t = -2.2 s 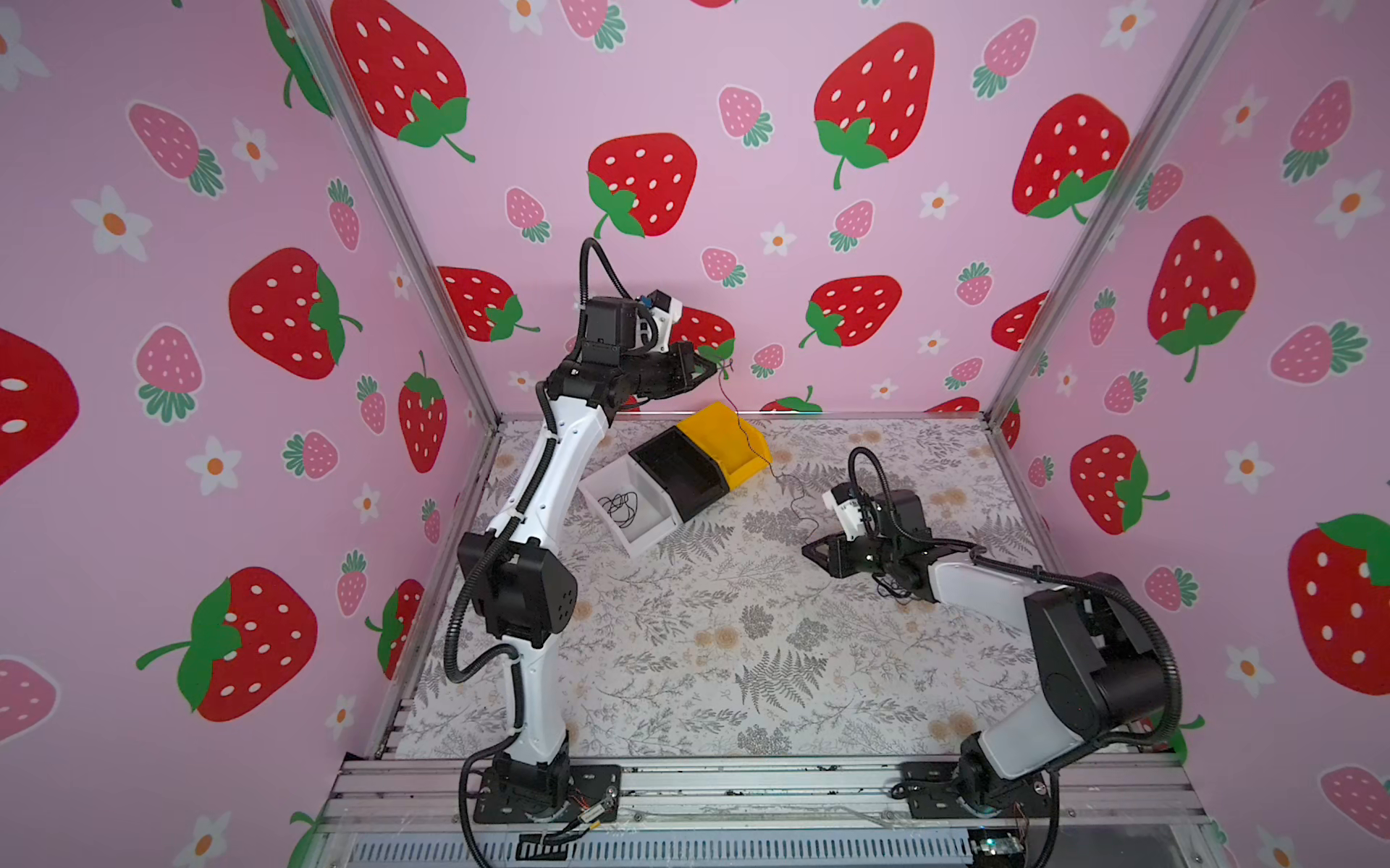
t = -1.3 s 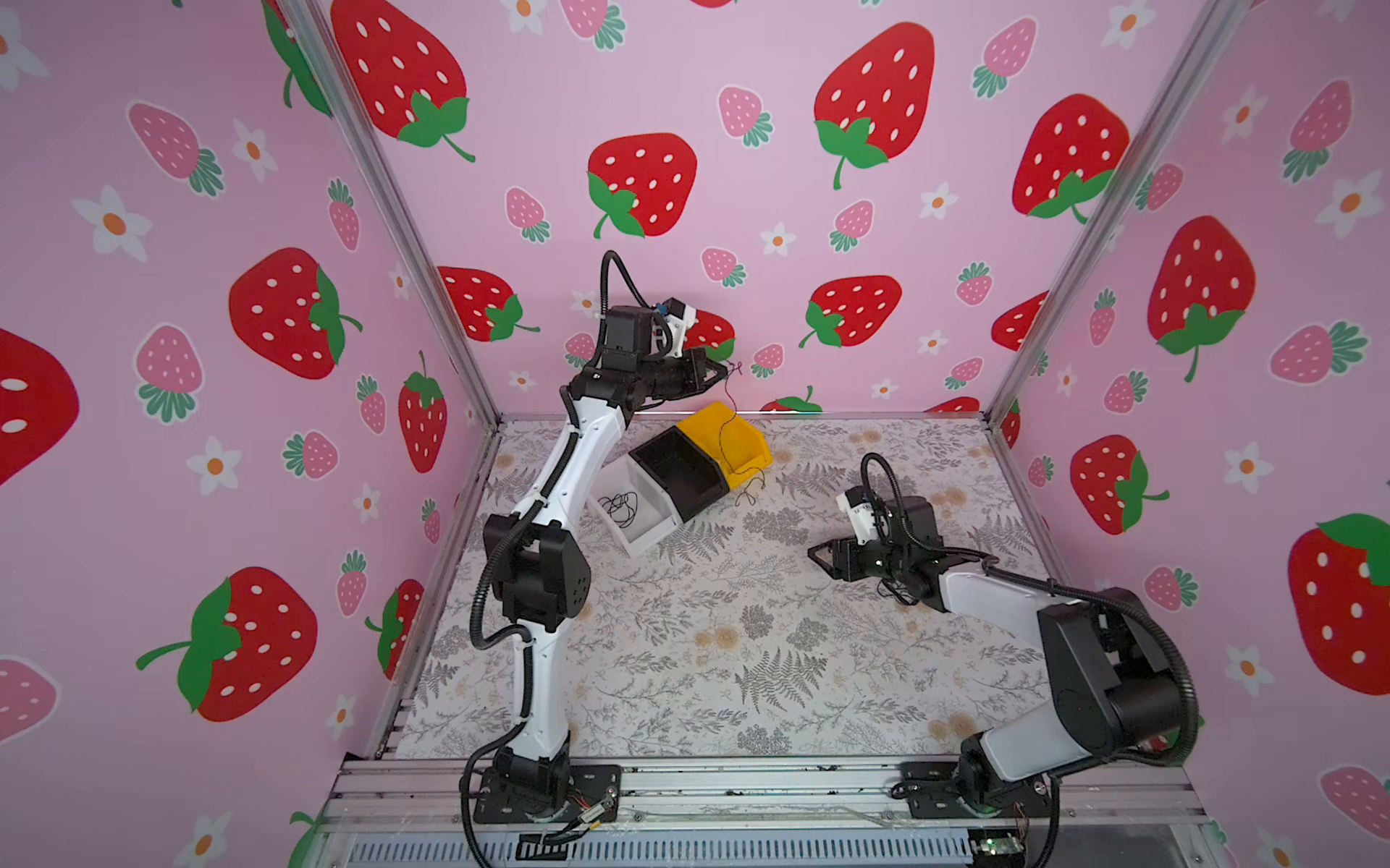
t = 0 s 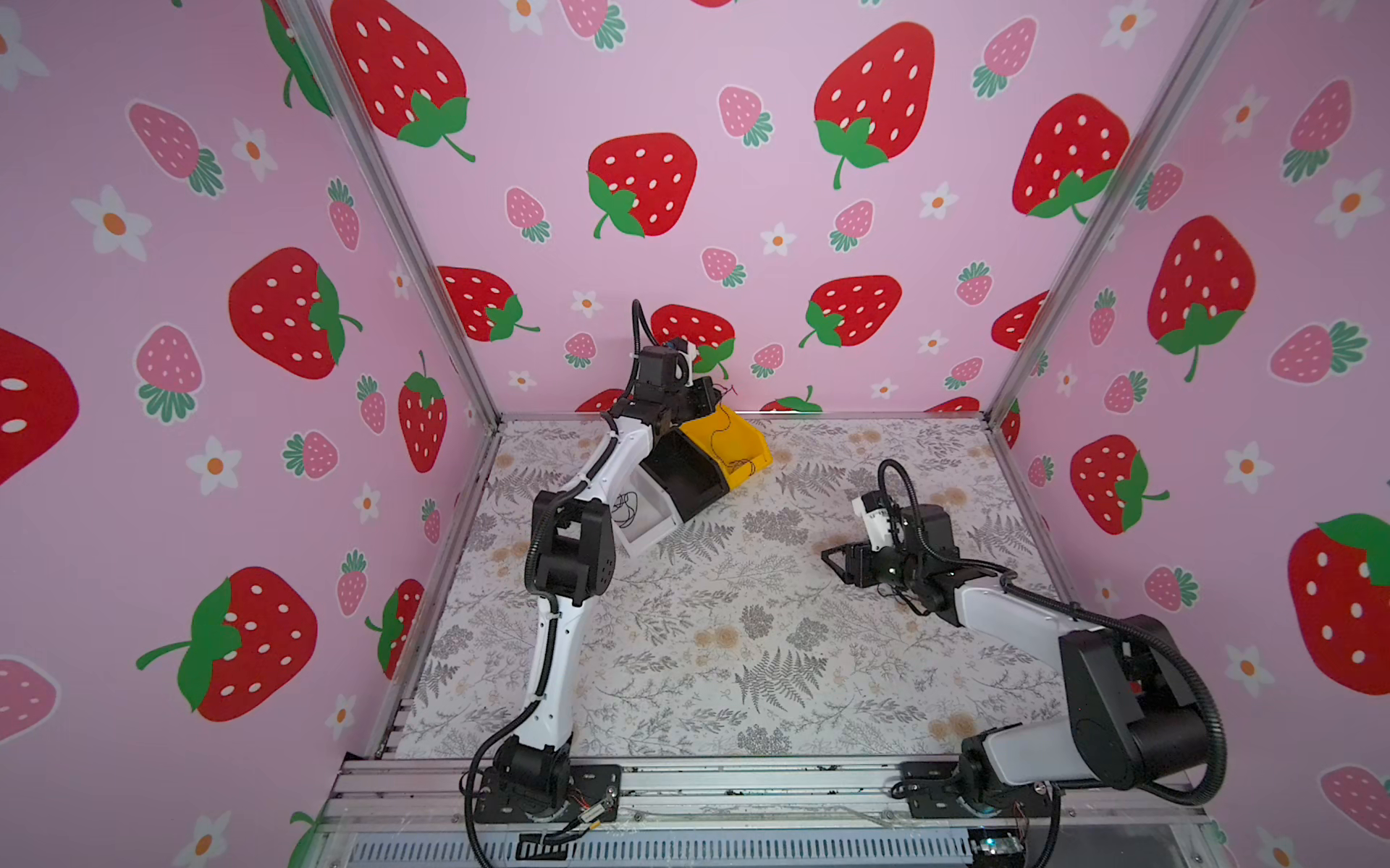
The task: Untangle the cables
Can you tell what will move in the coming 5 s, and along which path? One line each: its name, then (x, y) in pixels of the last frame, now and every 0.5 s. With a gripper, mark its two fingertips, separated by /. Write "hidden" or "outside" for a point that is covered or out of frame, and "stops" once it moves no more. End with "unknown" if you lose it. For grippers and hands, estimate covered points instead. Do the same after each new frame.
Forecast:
robot's left gripper: (721, 393)/(721, 393) (704, 376)/(704, 376) (714, 386)/(714, 386) (712, 426)/(724, 426) (698, 417)/(728, 417) (698, 411)/(728, 410) (830, 541)/(852, 544) (866, 570)/(891, 573) (861, 590)/(885, 591) (873, 587)/(889, 586) (879, 584)/(880, 584)
robot's right gripper: (823, 552)/(843, 549) (823, 555)/(843, 553) (822, 558)/(842, 556) (821, 562)/(840, 560) (821, 560)/(840, 559) (866, 526)/(893, 529) (918, 549)/(944, 561) (929, 556)/(953, 568) (927, 559)/(949, 571) (924, 567)/(943, 578) (921, 566)/(940, 577)

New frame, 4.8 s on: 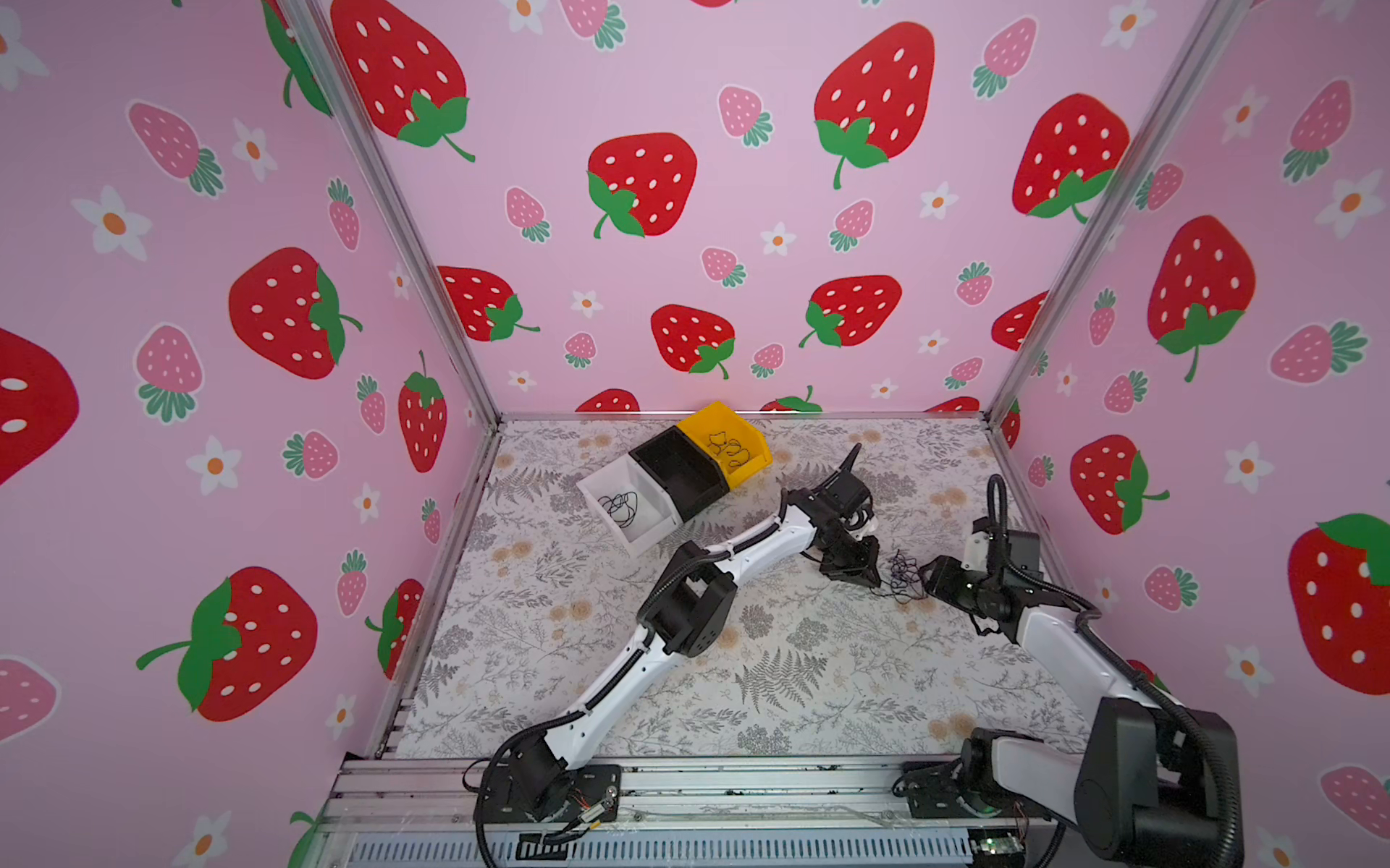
black cable: (901, 575) (893, 571) (838, 553) (810, 590) (804, 586) (809, 579) (815, 572) (815, 562) (804, 546) (803, 542) (815, 544)
blue cable: (903, 579) (897, 573) (841, 560) (808, 599) (804, 592) (809, 587) (817, 581) (821, 578) (824, 565) (838, 559) (859, 556)
robot's left gripper: (878, 586)/(882, 585) (870, 567)/(871, 567) (836, 535)/(836, 535) (823, 546)/(823, 546) (820, 551)/(821, 551) (826, 541)/(826, 542) (828, 538)/(828, 538) (818, 519)/(818, 520) (771, 490)/(772, 491) (742, 499)/(743, 499) (734, 502)/(735, 502)
robot's right gripper: (922, 567)/(941, 577) (914, 564)/(937, 575) (849, 568)/(874, 572) (830, 567)/(848, 568) (818, 577)/(837, 576) (813, 586)/(831, 586) (819, 583)/(823, 584) (830, 581)/(830, 581) (853, 576)/(853, 576) (881, 570)/(881, 570) (909, 573)/(909, 573)

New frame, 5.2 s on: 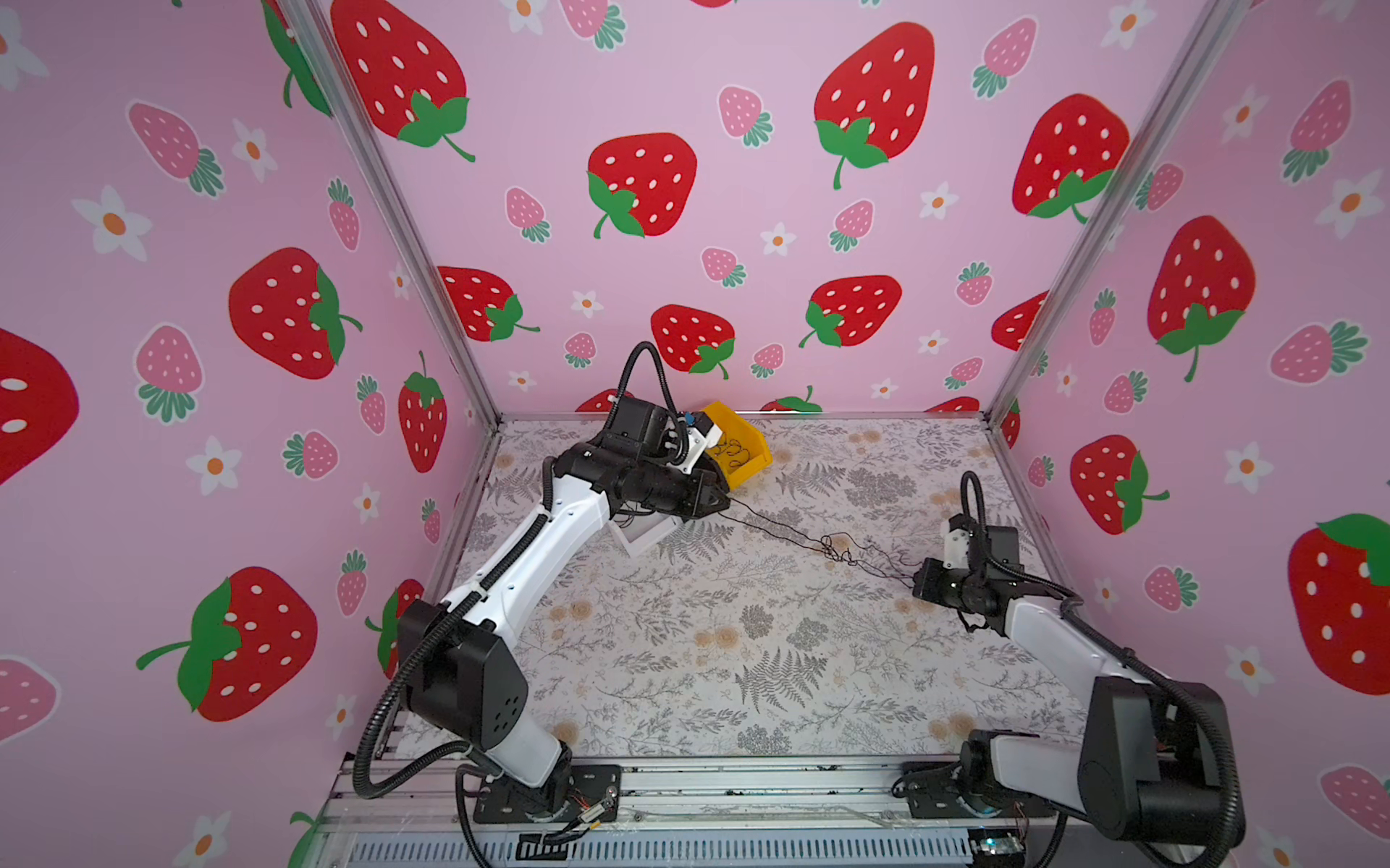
black cable: (821, 545) (825, 542) (827, 547) (817, 562) (805, 571) (793, 573) (780, 576) (778, 578) stops
blue cable: (869, 556) (880, 558) (880, 558) (862, 571) (848, 579) (838, 579) (833, 581) (831, 582) (829, 582) (827, 582) (805, 583)
robot's left gripper: (727, 504)/(728, 504) (723, 505)/(723, 505) (720, 513)/(721, 513) (753, 547)/(753, 547) (766, 540)/(767, 540) (751, 536)/(754, 537) (747, 545)/(768, 555) (784, 586)/(805, 604) (794, 587)/(806, 599) (804, 577)/(805, 577) (802, 574)/(802, 574)
robot's right gripper: (918, 573)/(919, 574) (937, 573)/(937, 573) (940, 573)/(941, 573) (906, 577)/(926, 583) (843, 557)/(875, 554) (829, 567)/(860, 563) (828, 558)/(859, 553) (845, 544)/(875, 544) (843, 545)/(873, 545) (826, 561)/(853, 560) (812, 559)/(833, 550)

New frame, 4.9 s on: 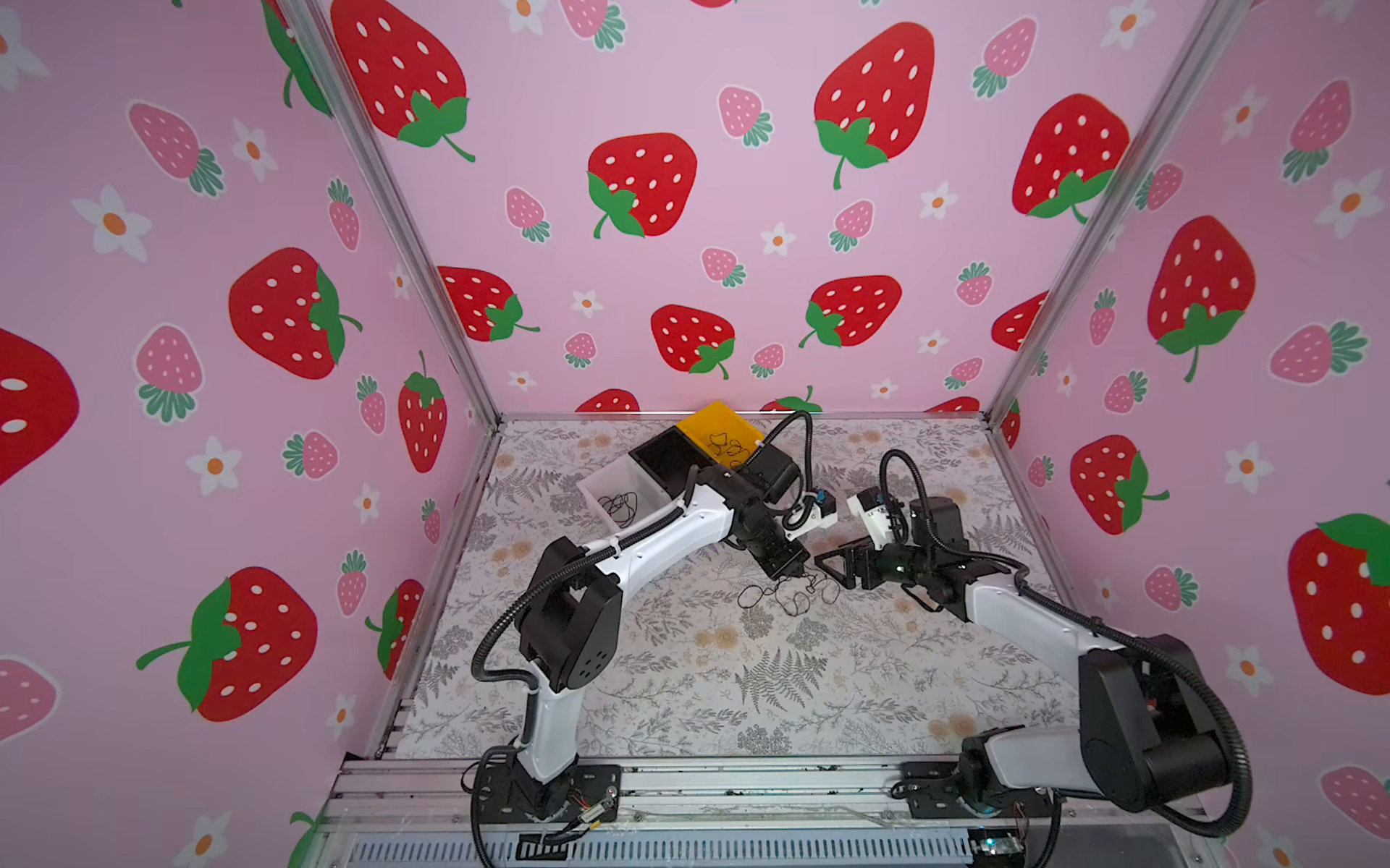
black cable: (775, 590) (769, 573) (775, 569) (782, 556) (798, 539) (791, 541) (784, 559) (787, 561) (772, 575) (757, 589) (744, 599)
blue cable: (810, 586) (786, 571) (799, 562) (815, 547) (846, 550) (869, 553) (881, 552) (884, 553) (870, 552) (854, 555) (839, 557)
robot's left gripper: (801, 574)/(802, 575) (795, 548)/(796, 549) (801, 549)/(802, 549) (796, 538)/(796, 539) (771, 535)/(771, 535) (729, 517)/(730, 518) (714, 527)/(715, 527) (710, 529)/(710, 529) (712, 558)/(713, 559) (691, 566)/(713, 574) (791, 558)/(813, 577)
robot's right gripper: (815, 558)/(837, 550) (807, 579)/(828, 564) (800, 568)/(816, 557) (830, 544)/(831, 544) (879, 550)/(879, 550) (902, 556)/(902, 556) (922, 556)/(922, 556) (931, 554)/(931, 554) (887, 550)/(887, 550) (867, 545)/(868, 545) (861, 532)/(861, 532)

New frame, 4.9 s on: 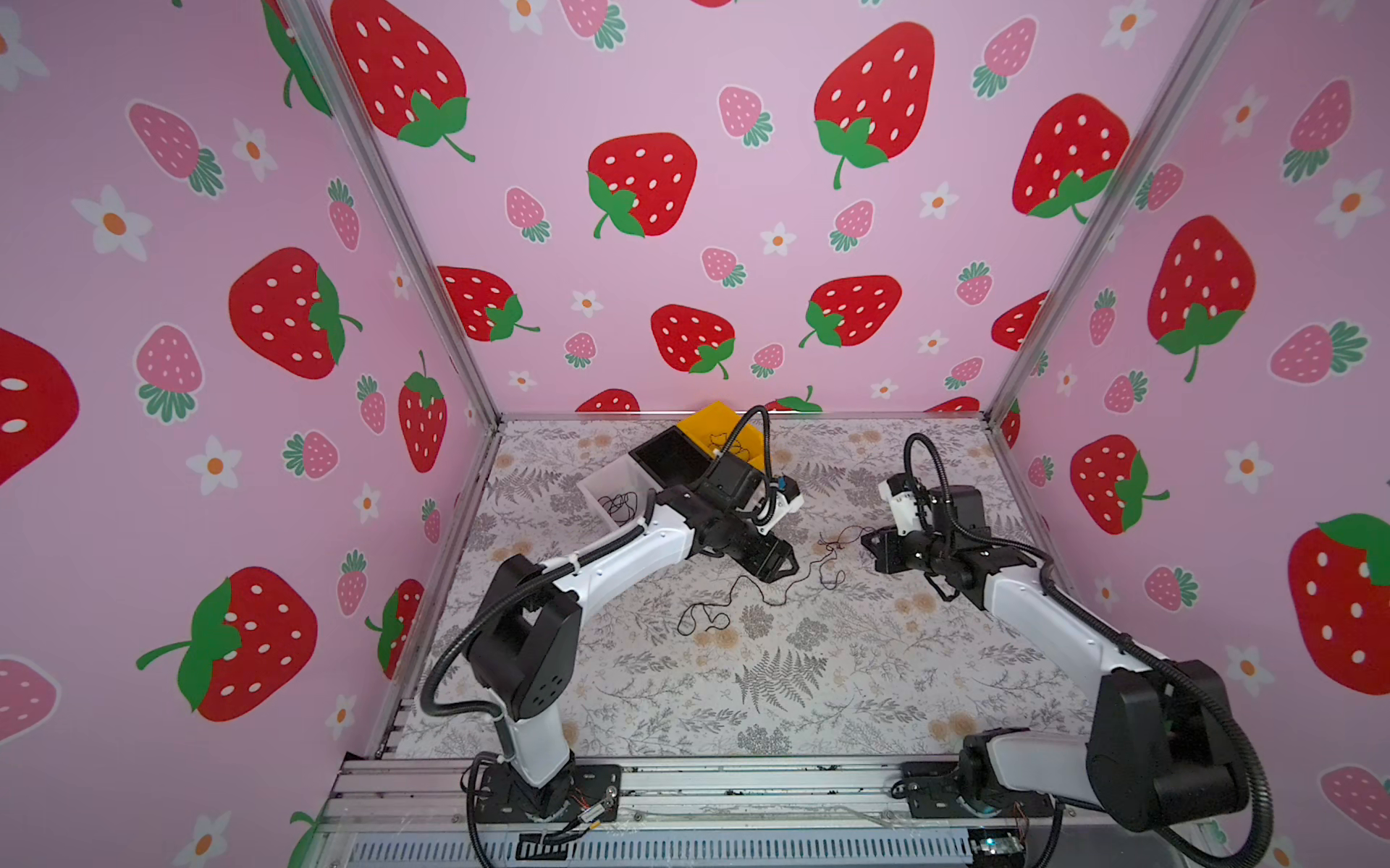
blue cable: (841, 558) (834, 556) (834, 553) (852, 554) (870, 555) stops
robot's left gripper: (773, 553)/(797, 571) (809, 552)/(831, 574) (813, 557)/(828, 570) (809, 562)/(810, 562) (786, 569)/(786, 570) (795, 575)/(795, 575) (804, 580)/(807, 583) (779, 568)/(795, 580) (687, 588)/(711, 594) (676, 621)/(698, 627) (690, 614)/(702, 618)
robot's right gripper: (862, 537)/(862, 537) (857, 536)/(858, 536) (856, 535)/(856, 535) (874, 532)/(874, 532) (908, 537)/(909, 537) (909, 538)/(936, 545) (919, 524)/(950, 531) (896, 537)/(923, 542) (803, 559)/(828, 554) (772, 573)/(794, 567) (776, 574)/(784, 571)

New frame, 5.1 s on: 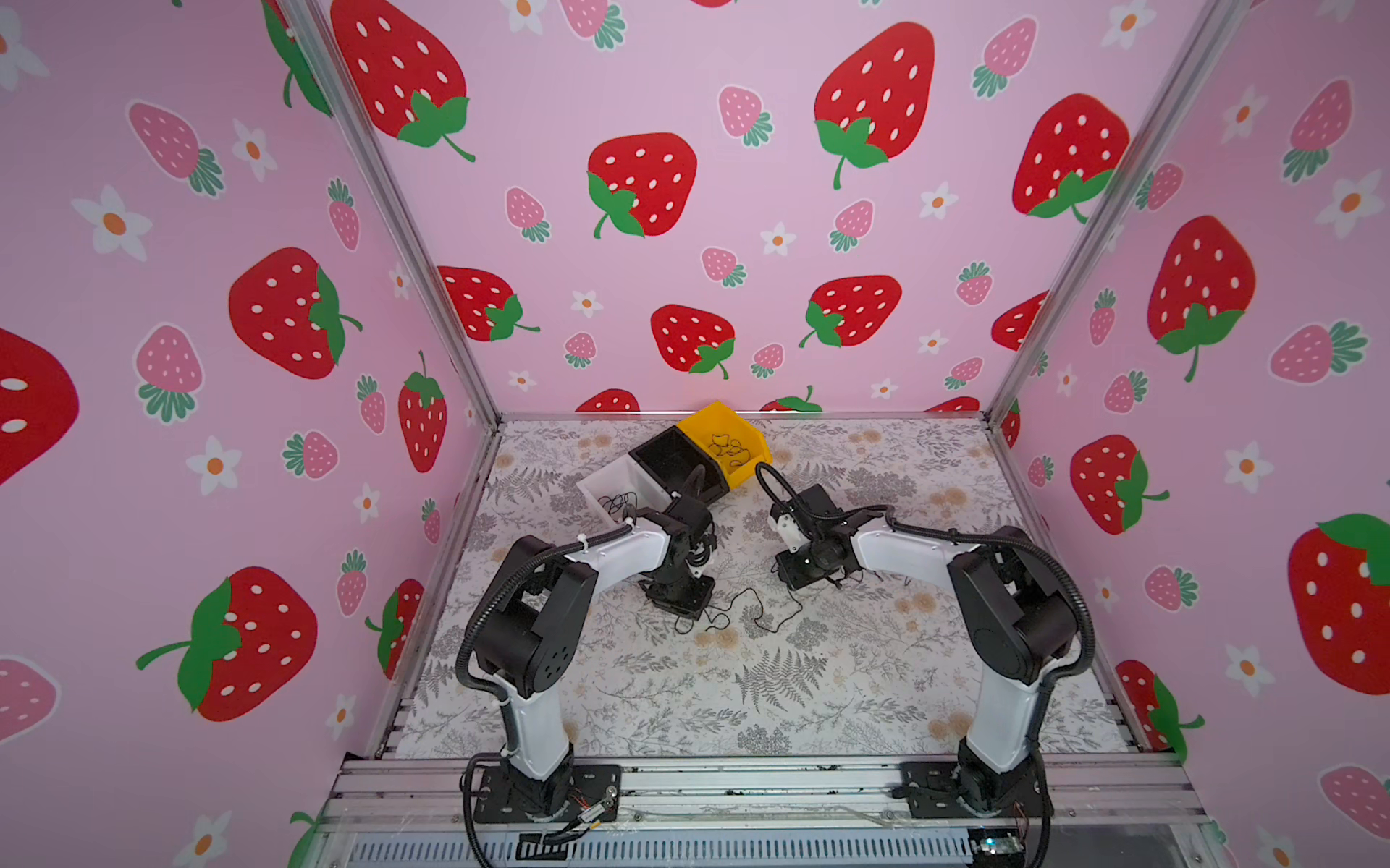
black cable: (741, 603) (745, 599) (745, 532) (710, 502) (649, 483) (619, 492) (620, 502) (621, 505) (621, 508) (619, 510) hidden
robot's left gripper: (693, 616)/(698, 618) (694, 593)/(694, 594) (669, 527)/(669, 527) (665, 458)/(666, 458) (608, 448)/(609, 448) (592, 451)/(593, 451) (606, 456)/(606, 456) (616, 481)/(616, 481) (611, 490)/(628, 485) (669, 475)/(688, 476) (718, 514)/(736, 519)
robot's right gripper: (778, 574)/(784, 572) (785, 557)/(785, 557) (809, 485)/(809, 485) (758, 430)/(758, 430) (672, 431)/(672, 431) (628, 470)/(628, 469) (626, 486)/(631, 483) (637, 483)/(664, 465) (754, 464)/(787, 449) (869, 545)/(901, 548) (862, 563)/(879, 564)

